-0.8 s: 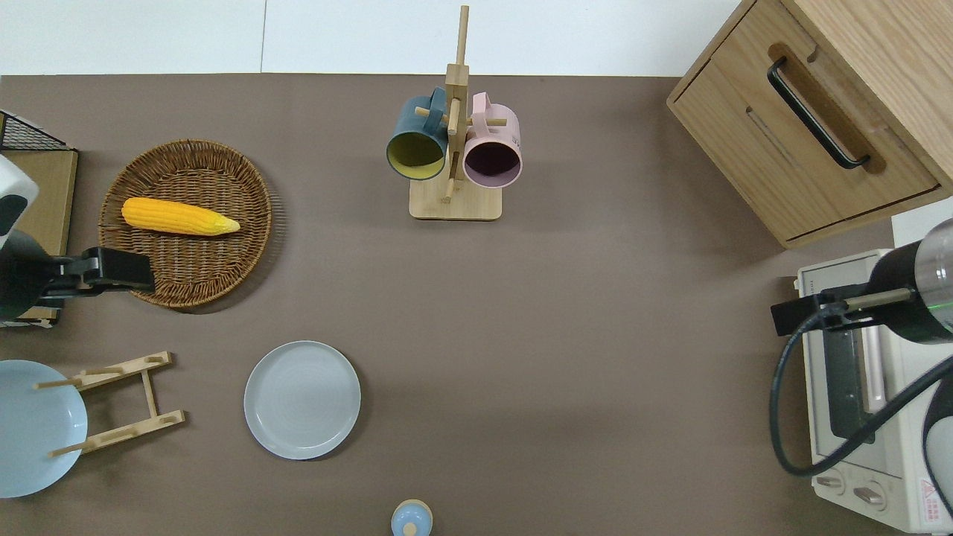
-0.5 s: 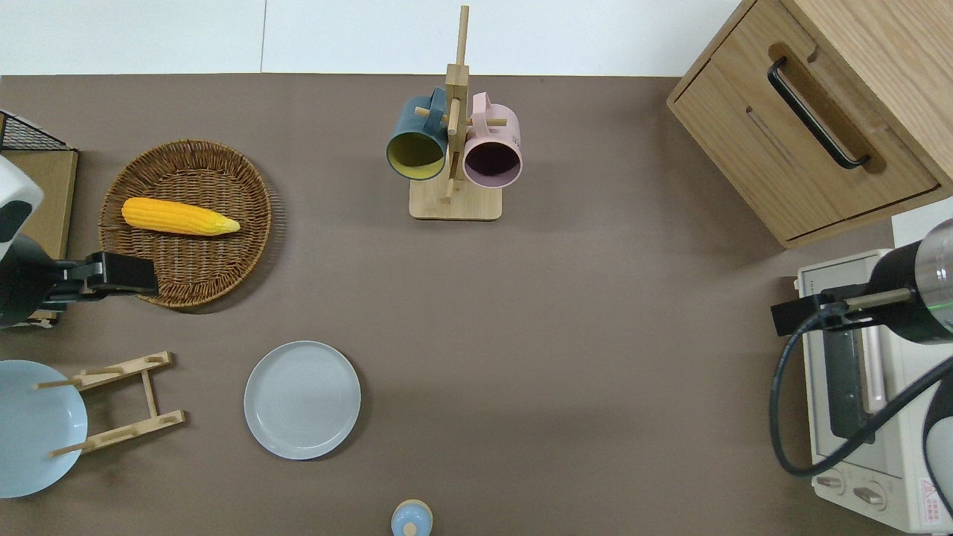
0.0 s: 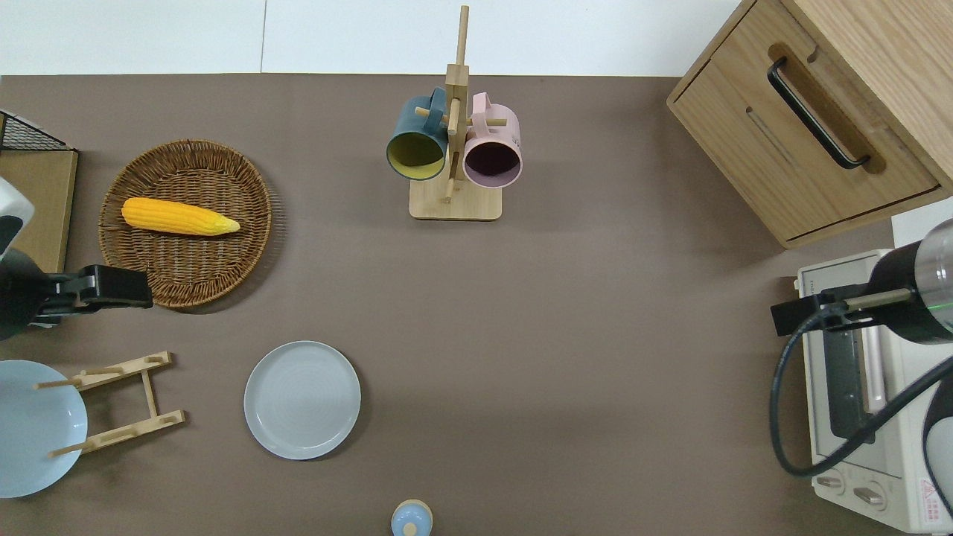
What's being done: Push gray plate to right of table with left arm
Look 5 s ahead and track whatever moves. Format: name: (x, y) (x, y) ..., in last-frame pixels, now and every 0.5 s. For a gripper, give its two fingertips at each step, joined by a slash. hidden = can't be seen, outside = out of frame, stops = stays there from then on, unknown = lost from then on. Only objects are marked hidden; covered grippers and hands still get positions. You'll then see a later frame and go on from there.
gray plate: (302, 399) (302, 399) (302, 399) (302, 399) (302, 399) (302, 399) (303, 400) (305, 402) (310, 403) (332, 399) (365, 394)
robot's left gripper: (148, 299)/(61, 314) (175, 327)/(98, 342) (219, 351)/(154, 365) (243, 384)/(187, 398) (259, 401)/(211, 413) (266, 406)/(227, 415) (268, 411)/(231, 418) (259, 415)/(246, 418) (254, 415)/(252, 416) (278, 412)/(277, 413) (307, 409)/(305, 409)

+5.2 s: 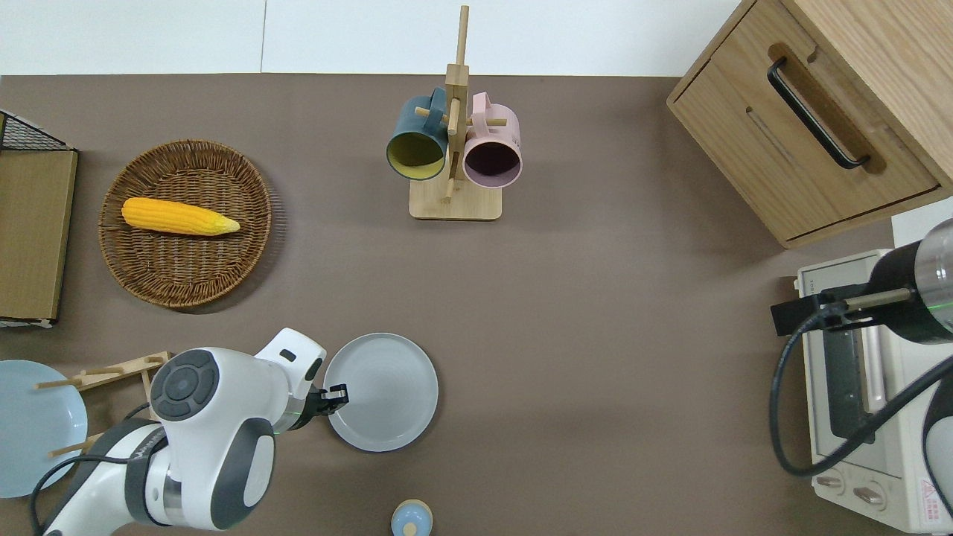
gray plate: (381, 392) (444, 386) (478, 380) (509, 373) (537, 368) (542, 367) (547, 367) stops
robot's left gripper: (328, 407)/(326, 408) (391, 403)/(389, 404) (442, 394)/(440, 395) (474, 388)/(472, 389) (498, 385)/(496, 385) (518, 378)/(497, 386) (526, 373)/(475, 385) (453, 332)/(399, 341) (335, 300)/(274, 311) (276, 289)/(211, 304) (191, 299)/(113, 316)

